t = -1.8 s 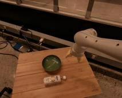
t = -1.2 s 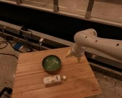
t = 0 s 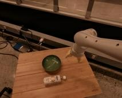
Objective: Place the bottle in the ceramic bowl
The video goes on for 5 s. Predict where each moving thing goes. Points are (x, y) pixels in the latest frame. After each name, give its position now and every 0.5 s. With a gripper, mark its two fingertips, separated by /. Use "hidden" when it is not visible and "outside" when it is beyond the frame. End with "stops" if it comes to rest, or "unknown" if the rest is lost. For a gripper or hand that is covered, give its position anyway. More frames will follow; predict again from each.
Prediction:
robot's right gripper: (66, 57)/(78, 61) (64, 60)/(76, 59) (63, 63)/(72, 56) (63, 65)/(71, 56) (63, 65)/(71, 56) (55, 69)/(61, 58) (47, 79)/(51, 65) (47, 78)/(50, 64) (44, 80)/(45, 67) (49, 82)/(49, 70) (50, 83)/(50, 70)

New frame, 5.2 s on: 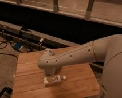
clear plastic bottle with white label: (54, 80) (54, 80) (54, 80) (54, 84) (54, 84) (55, 82) (57, 76) (57, 64) (50, 58) (48, 58) (48, 58)
robot's right gripper: (50, 83)/(50, 70) (52, 85)/(53, 73) (53, 87)/(53, 75) (52, 88)/(51, 77) (50, 88)/(50, 80) (50, 86)/(50, 82) (53, 78)/(53, 74) (54, 66)/(54, 63) (45, 61)/(45, 57) (45, 62)/(44, 55) (46, 64)/(44, 53)

